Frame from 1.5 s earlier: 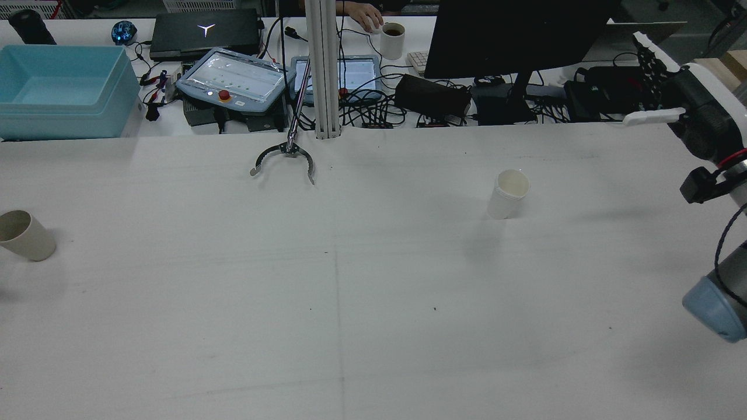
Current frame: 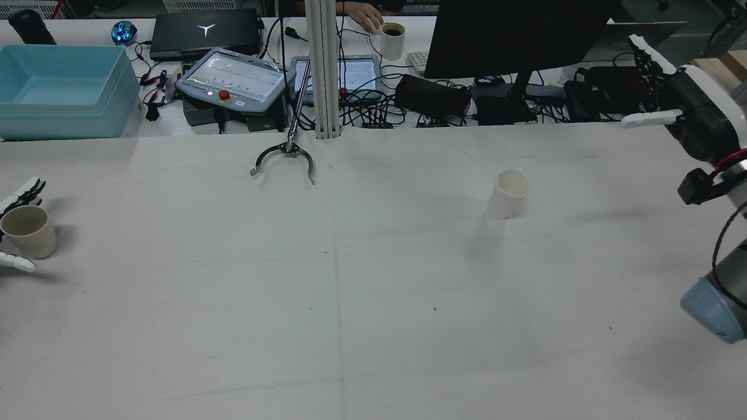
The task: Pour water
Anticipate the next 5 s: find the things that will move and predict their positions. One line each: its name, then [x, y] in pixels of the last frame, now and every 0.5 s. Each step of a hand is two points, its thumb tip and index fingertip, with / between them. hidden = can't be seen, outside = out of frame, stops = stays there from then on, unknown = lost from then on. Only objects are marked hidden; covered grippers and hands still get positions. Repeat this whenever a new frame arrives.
beige cup: [29, 232] [28, 233] [27, 233] [27, 233] [27, 233] [25, 233] [13, 226] [5, 213] [1, 202] hidden hidden
left robot hand: [35, 268]/[40, 178] [32, 270]/[36, 180] [33, 268]/[37, 183] [37, 265]/[43, 187] [38, 263]/[44, 191] [43, 250]/[50, 219] [32, 242]/[39, 215] [14, 224]/[25, 194] [0, 209]/[16, 174] outside outside
right robot hand: [621, 123]/[631, 36] [619, 124]/[627, 38] [616, 125]/[623, 39] [615, 126]/[622, 40] [615, 126]/[622, 40] [615, 126]/[622, 40] [615, 125]/[622, 39] [603, 135]/[609, 51] [580, 159]/[586, 80] [548, 198]/[557, 128] [534, 202]/[546, 140]

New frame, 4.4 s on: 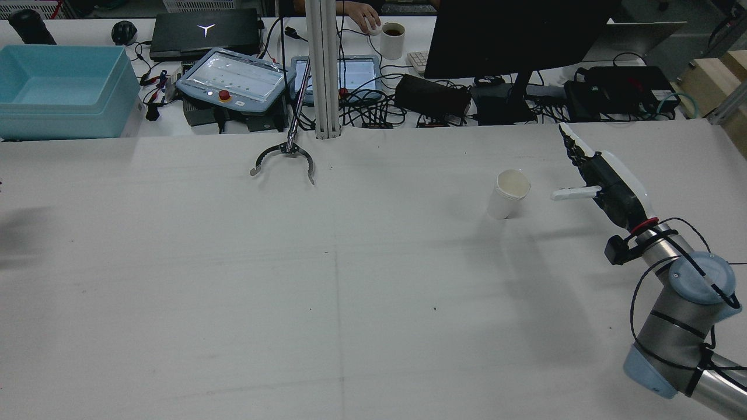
beige cup: hidden hidden hidden hidden hidden hidden hidden hidden hidden [40, 188] [136, 190]
white paper cup: [509, 194] [509, 194] [509, 194] [509, 194] [509, 194] [509, 194] [510, 198] [509, 191] [510, 164] [520, 137] [508, 121]
left robot hand: outside outside outside outside outside outside outside outside outside [61, 204]/[69, 175] [154, 208]/[164, 180]
right robot hand: [552, 196]/[560, 125] [538, 202]/[549, 138] [525, 204]/[536, 144] [512, 205]/[522, 151] [500, 207]/[508, 158] [491, 207]/[494, 173] [488, 209]/[496, 178] [485, 202]/[494, 171] [486, 175]/[494, 144] [493, 144]/[507, 110] [481, 132]/[494, 95]

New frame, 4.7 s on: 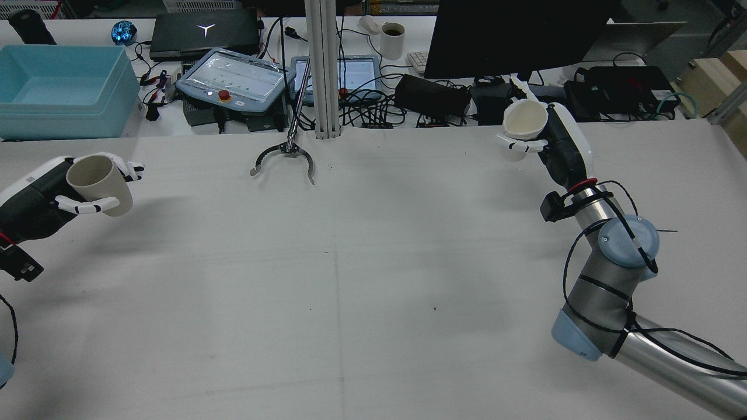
beige cup: [100, 184] [166, 195] [230, 206] [266, 219] [278, 217] [300, 227] [331, 252] [327, 249] [304, 238] [282, 228] [220, 215]
white paper cup: [523, 127] [496, 115] [468, 104] [423, 104] [391, 125] [402, 139] [408, 138] [424, 147] [447, 142] [470, 137] [500, 130]
left robot hand: [119, 201]/[128, 173] [183, 213]/[195, 186] [245, 226]/[259, 199] [281, 241]/[296, 214] [294, 237]/[309, 210] [316, 250]/[331, 221] [347, 277]/[363, 246] [342, 274]/[358, 243] [319, 262]/[335, 232] [297, 251]/[312, 221] [236, 236]/[250, 206]
right robot hand: [497, 135]/[510, 100] [467, 129]/[480, 90] [436, 123]/[449, 80] [390, 126]/[404, 78] [364, 155]/[376, 89] [387, 173]/[389, 105] [394, 174]/[392, 101] [409, 184]/[407, 109] [425, 176]/[430, 106] [442, 168]/[454, 103] [468, 156]/[486, 100]

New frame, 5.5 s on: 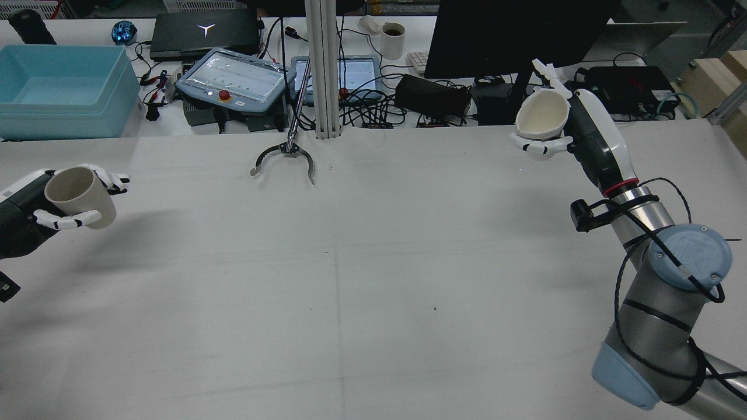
beige cup: [81, 197] [4, 233] hidden hidden hidden hidden hidden hidden hidden hidden hidden
white paper cup: [543, 121] [565, 131] [566, 134] [567, 137] [566, 138] stops
left robot hand: [100, 215]/[111, 186] [5, 244]/[13, 215] outside outside outside outside outside outside outside outside outside
right robot hand: [511, 136]/[532, 94] [535, 142]/[551, 107] [536, 145]/[552, 110] [538, 148]/[553, 112] [537, 150]/[552, 113] stops

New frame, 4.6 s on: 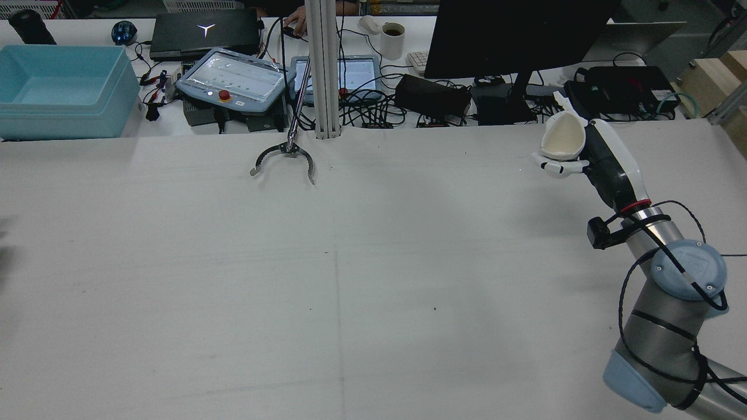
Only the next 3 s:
white paper cup: [563, 142] [564, 141] [563, 143] [563, 150] [564, 178] [565, 204] [571, 221]
right robot hand: [532, 155]/[549, 118] [533, 154]/[550, 117] [533, 156]/[549, 118] [530, 167]/[549, 128] [535, 191]/[549, 158] [540, 212]/[548, 185] [547, 230]/[554, 200]

